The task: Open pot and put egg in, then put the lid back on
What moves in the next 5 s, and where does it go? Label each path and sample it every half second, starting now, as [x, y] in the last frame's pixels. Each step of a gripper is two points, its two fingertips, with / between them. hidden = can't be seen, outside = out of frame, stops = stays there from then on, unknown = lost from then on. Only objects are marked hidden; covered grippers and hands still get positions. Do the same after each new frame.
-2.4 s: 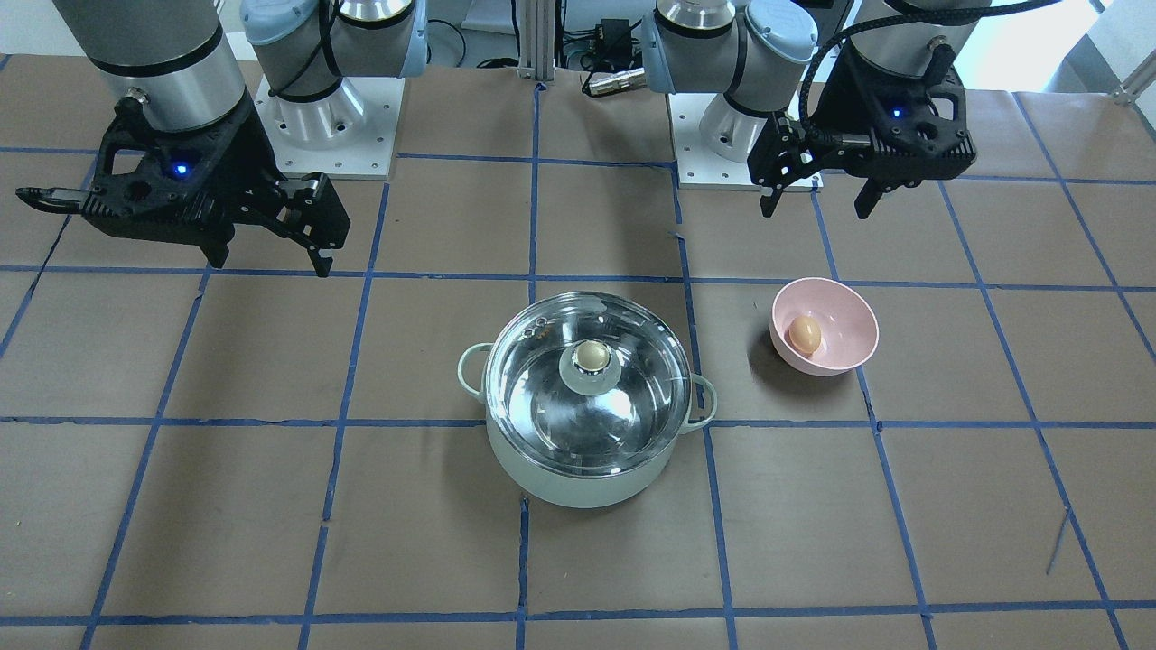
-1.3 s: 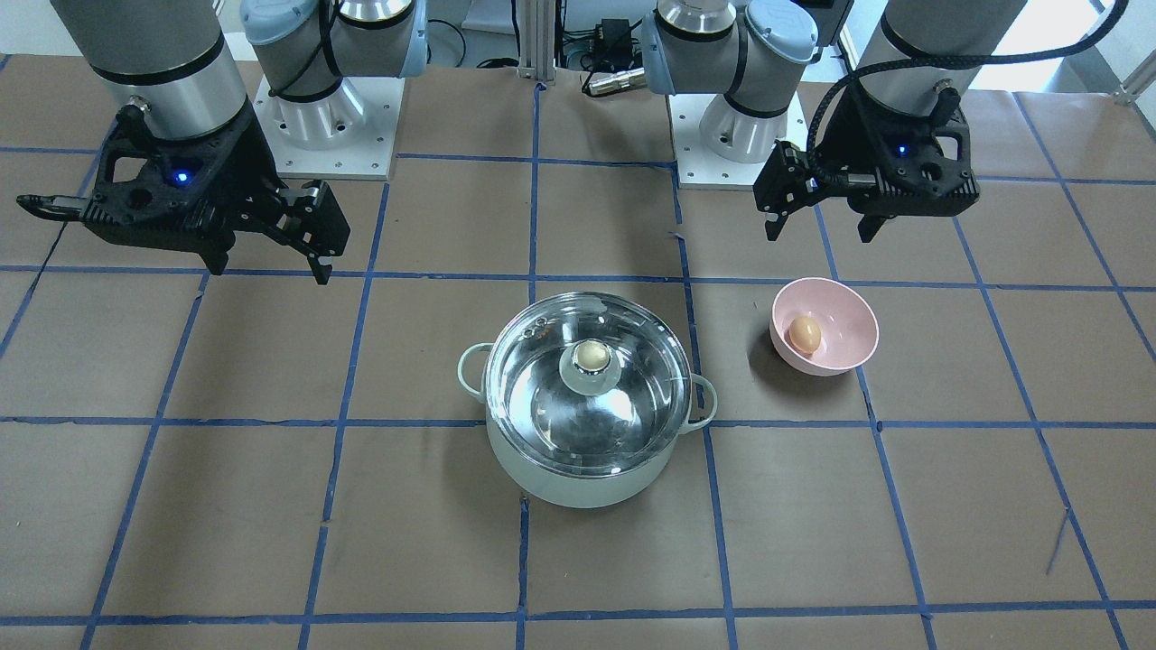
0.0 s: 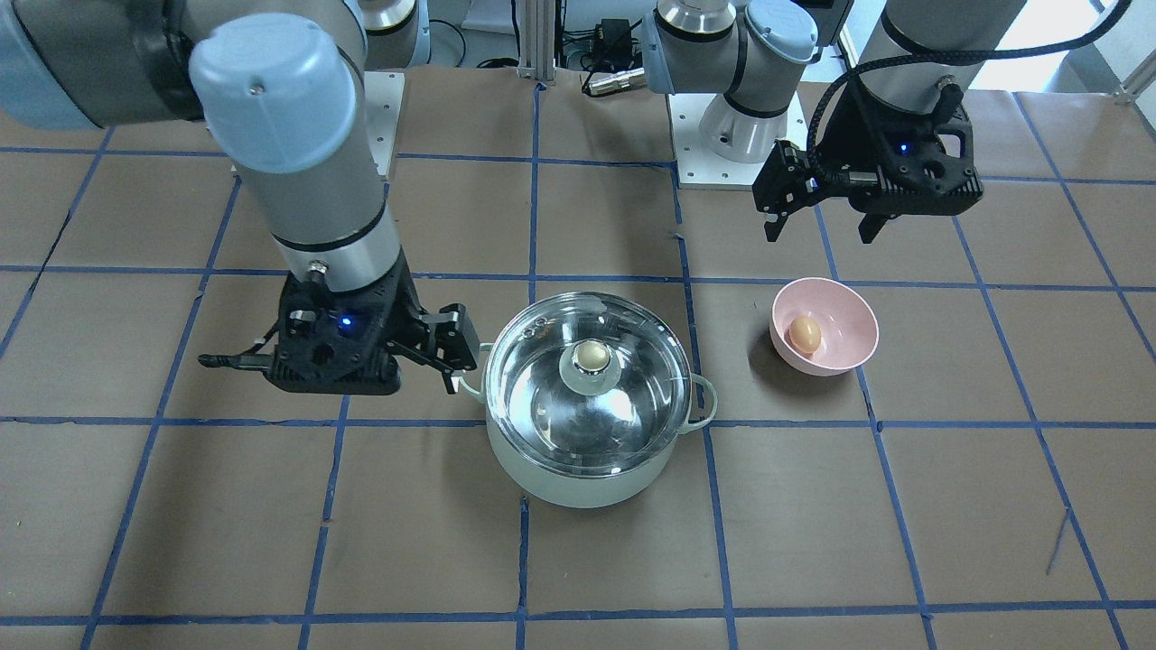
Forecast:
glass pot lid: [589, 381] [589, 381] [589, 381] [589, 381] [589, 381] [589, 381] [589, 381] [561, 383] [490, 387] [423, 374] [358, 352]
robot's left gripper: [859, 238]/[773, 236] [915, 248]/[834, 248] [957, 253]/[889, 257] [939, 276]/[878, 279] [890, 304]/[832, 308] [862, 311]/[805, 314] [863, 318]/[807, 323] [859, 319]/[802, 325] [857, 319]/[801, 325] [850, 320]/[795, 325] [838, 322]/[785, 326]
robot's right gripper: [449, 387]/[357, 383] [606, 409]/[522, 405] [630, 403]/[551, 398] [615, 384]/[544, 379] [614, 381]/[548, 377] [617, 378]/[557, 375] [606, 377]/[565, 375] [607, 377]/[566, 374] [569, 384]/[523, 382] [332, 361]/[278, 360] [286, 340]/[234, 340]

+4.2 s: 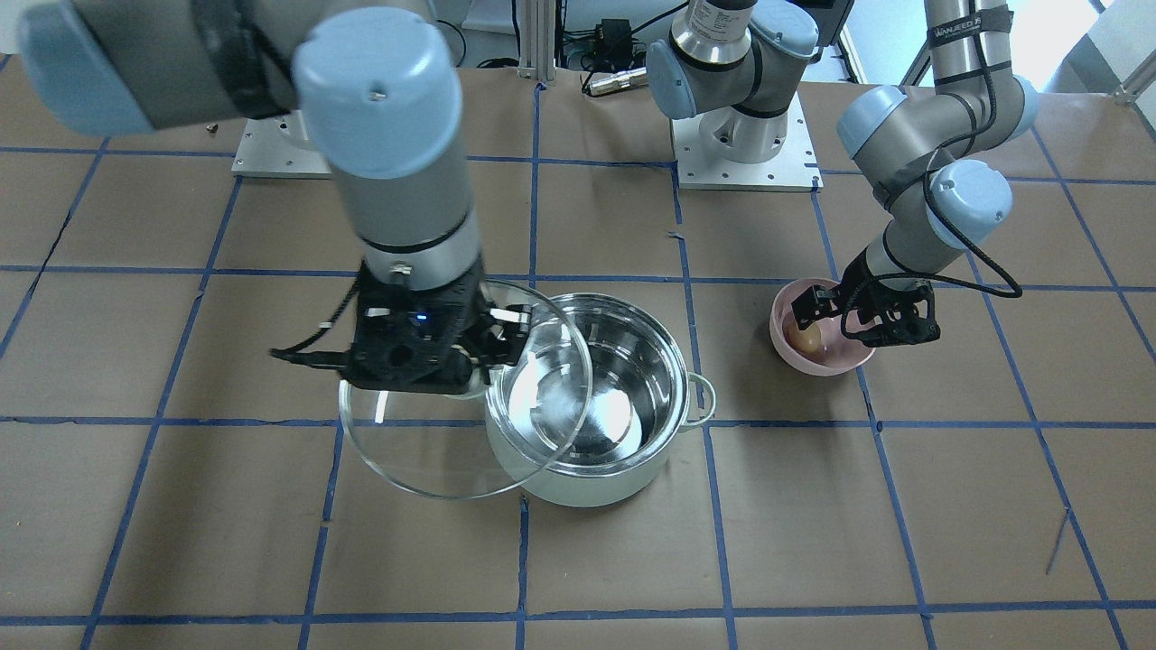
glass pot lid: [466, 388] [401, 366] [335, 344] [278, 326] [277, 331] [277, 337] [271, 329] [252, 277] [244, 251] stops
brown egg: [804, 334] [804, 335] [805, 337] [806, 338] [808, 338] [811, 339] [815, 342] [823, 351] [779, 360] [687, 368] [640, 382]
robot's left gripper: [856, 319]/[800, 325] [845, 319]/[791, 324] [836, 325]/[786, 328] [831, 326]/[786, 330] [829, 327]/[785, 331] [819, 330]/[792, 331] [821, 332]/[795, 333] [849, 343]/[820, 345] [780, 352]/[746, 354] [674, 362]/[639, 363] [654, 364]/[619, 364]
robot's right gripper: [498, 380]/[449, 377] [293, 352]/[240, 352] [286, 328]/[233, 328] [291, 310]/[239, 311] [292, 315]/[241, 316] [294, 324]/[242, 325] [283, 321]/[229, 323] [258, 259]/[202, 259] [260, 225]/[204, 226] stops

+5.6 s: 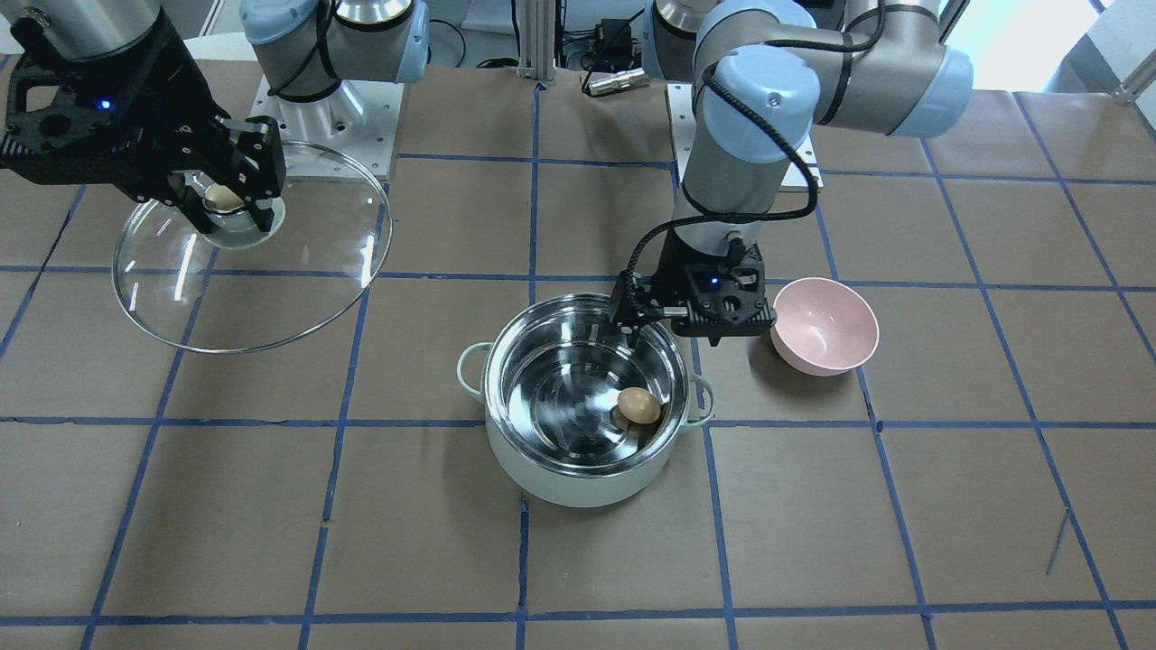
glass pot lid: [251, 247] [268, 256] [380, 317] [493, 378] [537, 389] [569, 391] [592, 391] [591, 386] stops
robot's left gripper: [711, 339]/[637, 341] [813, 263]/[735, 264] [881, 186]/[795, 188] [869, 197]/[784, 199] [859, 213]/[775, 213] [862, 212]/[778, 211] [872, 208]/[787, 210] [875, 209]/[790, 212] stops
robot's right gripper: [265, 225]/[210, 227] [267, 226]/[212, 227] [346, 290]/[291, 294] [508, 366]/[458, 367] [594, 402]/[549, 402] [606, 401]/[563, 403] [614, 385]/[571, 387] [603, 370]/[561, 372] stops

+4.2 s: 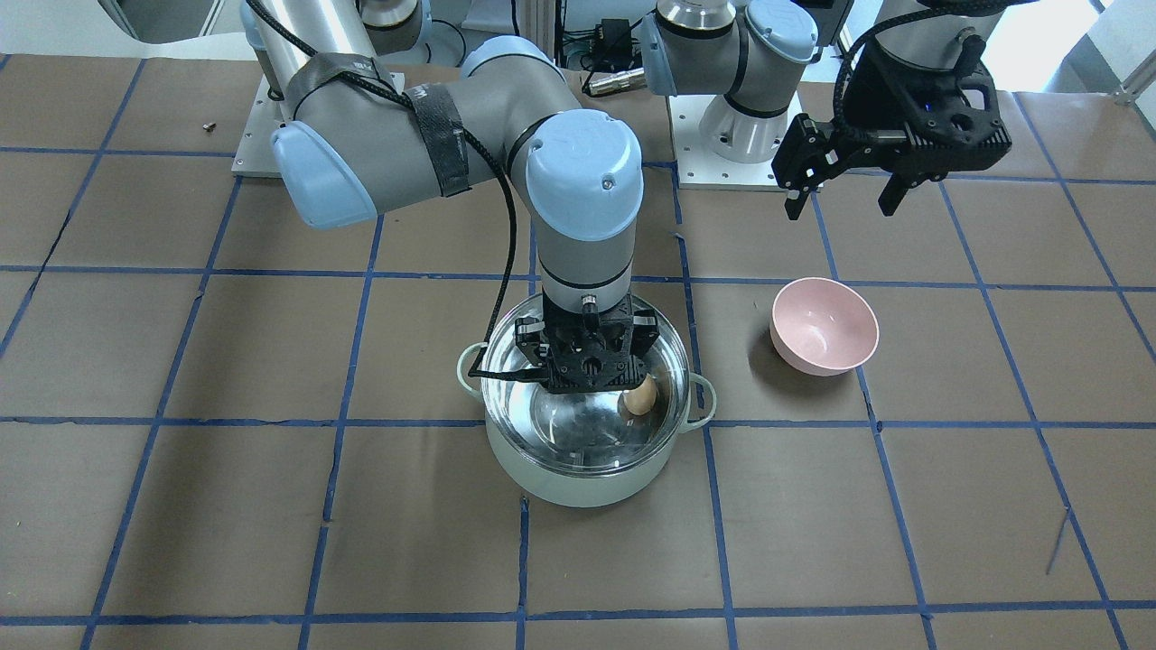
robot's right gripper: [607, 371]/[565, 373] [607, 371]/[566, 373] [610, 373]/[569, 375] [609, 375]/[568, 377] [609, 375]/[566, 378] [619, 373]/[556, 376] [617, 349]/[537, 353] [462, 264]/[370, 254] [343, 229]/[248, 212] [345, 243]/[250, 228] [349, 246]/[254, 231]

